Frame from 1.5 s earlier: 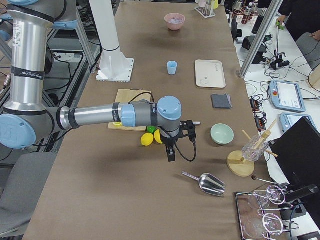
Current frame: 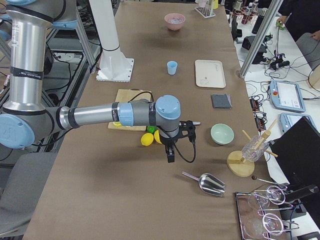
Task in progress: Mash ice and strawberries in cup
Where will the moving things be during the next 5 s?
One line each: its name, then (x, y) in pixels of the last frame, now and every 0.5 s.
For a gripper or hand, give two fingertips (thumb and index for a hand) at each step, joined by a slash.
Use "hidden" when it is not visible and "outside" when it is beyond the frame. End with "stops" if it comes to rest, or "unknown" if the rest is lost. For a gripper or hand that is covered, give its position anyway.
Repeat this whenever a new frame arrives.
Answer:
hand on the left: (281, 23)/(277, 23) (281, 23)/(277, 23) (282, 23)/(278, 23) (283, 23)/(278, 23) (284, 22)/(280, 22) (285, 22)/(281, 21) (286, 21)/(282, 20) (286, 21)/(282, 20) (288, 17)/(283, 17) (289, 13)/(284, 13) (281, 16)/(277, 16)
robot's left gripper: outside/(181, 2) outside/(182, 2) outside/(181, 2) outside/(182, 2) (180, 1)/(182, 5) (179, 6)/(181, 10) (177, 12)/(178, 17) (175, 15)/(176, 20) (175, 17)/(176, 21) (175, 19)/(176, 23) (174, 20)/(176, 24)
robot's right gripper: (168, 143)/(170, 160) (162, 148)/(164, 166) stops

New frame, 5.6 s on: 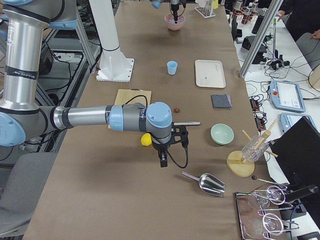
clear ice cube: (176, 22) (176, 22) (178, 23) (181, 26) (185, 28) (179, 41) (172, 55) (171, 61) hidden hidden hidden
reacher stick with green handle: (274, 41) (274, 44) (275, 42) (277, 37) (279, 32) (274, 33) (268, 34) (266, 36) stops
robot's left gripper: (175, 22)/(175, 25) (175, 21)/(175, 24) (175, 19)/(176, 21) (181, 16)/(181, 18) (183, 26)/(184, 28) (177, 41)/(178, 43) (171, 54)/(171, 56) (170, 59)/(170, 62) (171, 61)/(171, 65) (172, 50)/(171, 55) (176, 32)/(173, 38)
robot's right gripper: (162, 146)/(164, 164) (161, 146)/(163, 164) (161, 146)/(163, 164) (161, 146)/(163, 164) (161, 146)/(163, 164) (162, 145)/(164, 163) (162, 142)/(165, 160) (161, 142)/(164, 160) (159, 144)/(161, 162) (160, 143)/(162, 160) (166, 137)/(169, 154)

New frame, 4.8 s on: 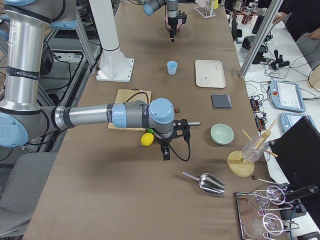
clear ice cube: hidden (170, 22) (170, 22) (170, 22) (170, 22) (170, 22) (170, 22) (171, 21) (172, 19) (174, 16) (178, 22)
robot's left gripper: (174, 38)/(172, 43) (177, 24)/(173, 29) (171, 15)/(168, 19) (170, 16)/(167, 19) (170, 18)/(168, 21) (170, 20)/(168, 22) (171, 21)/(169, 23) (171, 21)/(169, 23) (170, 21)/(170, 22) (174, 16)/(173, 17) (178, 21)/(178, 22)
robot's right gripper: (163, 139)/(166, 157) (168, 134)/(171, 151) (174, 126)/(178, 142) (174, 124)/(178, 140) (174, 124)/(178, 140) (174, 124)/(178, 140) (173, 124)/(177, 140) (173, 124)/(177, 140) (173, 123)/(177, 139) (172, 124)/(176, 140) (173, 121)/(178, 137)

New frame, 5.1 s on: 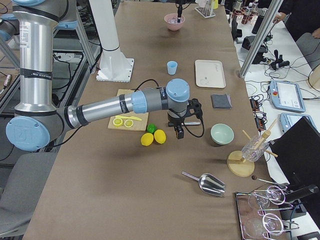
red strawberry: hidden hidden hidden (177, 110) (177, 110) (177, 110) (177, 110) (177, 108) (180, 93) (182, 79) hidden
clear ice cube: (178, 23) (176, 47) (174, 55) (173, 62) hidden hidden hidden hidden hidden hidden hidden
robot's left gripper: (178, 24)/(178, 24) (175, 47)/(175, 48) (173, 58)/(173, 60) (172, 62)/(173, 63) (174, 55)/(175, 59) (175, 40)/(174, 44) (177, 26)/(176, 31) (177, 24)/(176, 28) (181, 16)/(180, 21) (182, 6)/(180, 11) (183, 4)/(182, 10)
robot's right gripper: (174, 120)/(178, 136) (175, 115)/(181, 130) (176, 110)/(183, 124) (176, 102)/(182, 115) (174, 98)/(179, 110) (176, 100)/(180, 111) (177, 106)/(180, 116) (177, 108)/(179, 114) (179, 102)/(180, 106) (184, 78)/(184, 81) (179, 62)/(179, 66)

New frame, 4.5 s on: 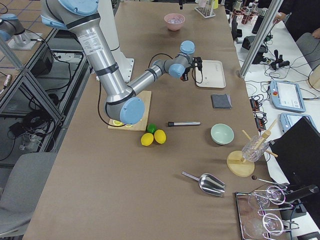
robot's right gripper: (183, 77)/(184, 80) (178, 62)/(178, 65) (174, 62)/(174, 65) (173, 61)/(173, 65) (175, 59)/(175, 66) (182, 70)/(182, 77) (189, 95)/(189, 103) (193, 111)/(193, 119) (193, 119)/(193, 126) (192, 119)/(192, 126) (191, 121)/(191, 127)

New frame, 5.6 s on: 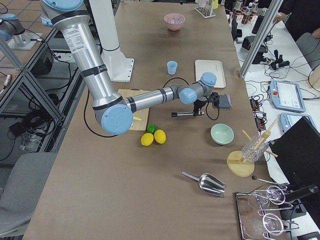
steel muddler with black tip: (187, 114) (186, 89) (185, 65) (183, 47) (181, 49) (178, 50) (177, 53) (176, 57) stops
robot's right gripper: (195, 112)/(195, 115) (197, 82)/(198, 86) (194, 54)/(196, 57) (186, 39)/(188, 42) (184, 40)/(186, 43) (181, 44)/(182, 47) (179, 49)/(180, 52) (179, 53)/(180, 55) (179, 47)/(180, 50) (178, 48)/(180, 50) (177, 53)/(178, 56)

